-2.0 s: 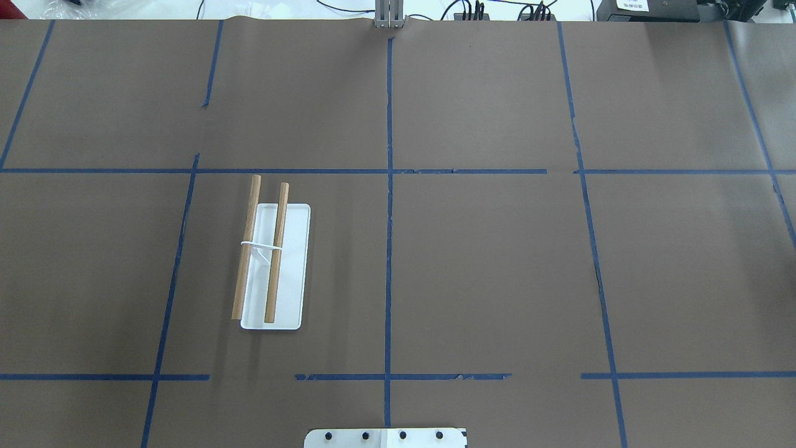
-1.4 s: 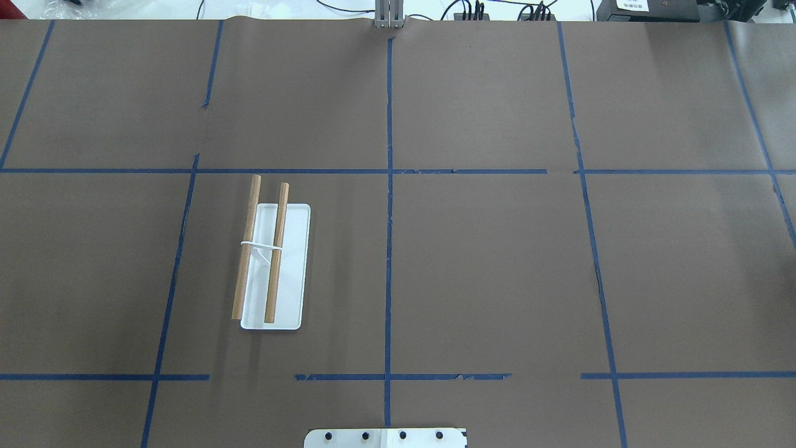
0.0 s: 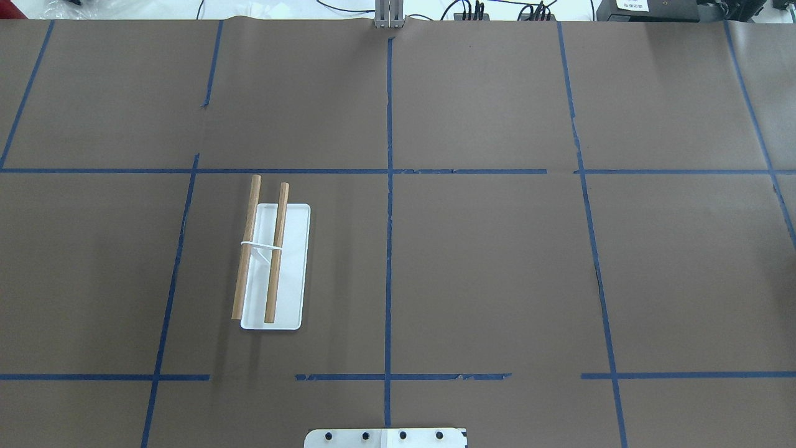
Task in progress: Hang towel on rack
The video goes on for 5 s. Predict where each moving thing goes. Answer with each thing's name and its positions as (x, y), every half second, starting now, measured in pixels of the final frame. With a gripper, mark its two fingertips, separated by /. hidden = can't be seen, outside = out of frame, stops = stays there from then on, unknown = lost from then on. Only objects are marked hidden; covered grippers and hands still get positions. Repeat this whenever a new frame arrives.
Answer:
purple towel: hidden hidden hidden (776, 180) (702, 132) (591, 140) (505, 174) (462, 179) (432, 175) (420, 167) (415, 161)
robot's left gripper: outside outside outside outside outside (39, 67)/(84, 74) (179, 106)/(222, 85) (297, 160)/(335, 124) (333, 183)/(368, 142) (345, 184)/(376, 138) (347, 179)/(377, 132)
robot's right gripper: outside outside outside outside (739, 107)/(741, 106) (620, 113)/(621, 112) (525, 148)/(527, 148) (465, 154)/(466, 154) (449, 146)/(451, 146) (436, 136)/(438, 135) (430, 130)/(432, 130)

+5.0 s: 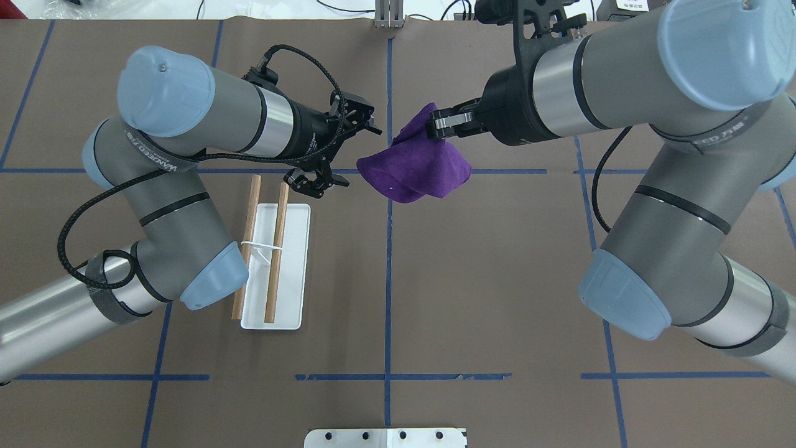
purple towel: (415, 162) (413, 158) (413, 158) (412, 182) (352, 214) (310, 224) (279, 227) (265, 227) (271, 227) stops
robot's left gripper: (347, 179)/(376, 133) (356, 174)/(377, 142) (369, 165)/(370, 164) (364, 166)/(364, 165) (328, 176)/(329, 175) (261, 200)/(262, 199) (201, 223)/(202, 223) (181, 226)/(185, 225) (123, 212)/(163, 210) outside/(27, 168) outside
robot's right gripper: (431, 131)/(432, 131) (427, 126)/(428, 126) (430, 124)/(431, 123) (430, 149)/(452, 145) (475, 168)/(527, 163) (551, 163)/(606, 149) (644, 147)/(693, 123) (693, 140)/(739, 115) (730, 137)/(775, 113) outside outside

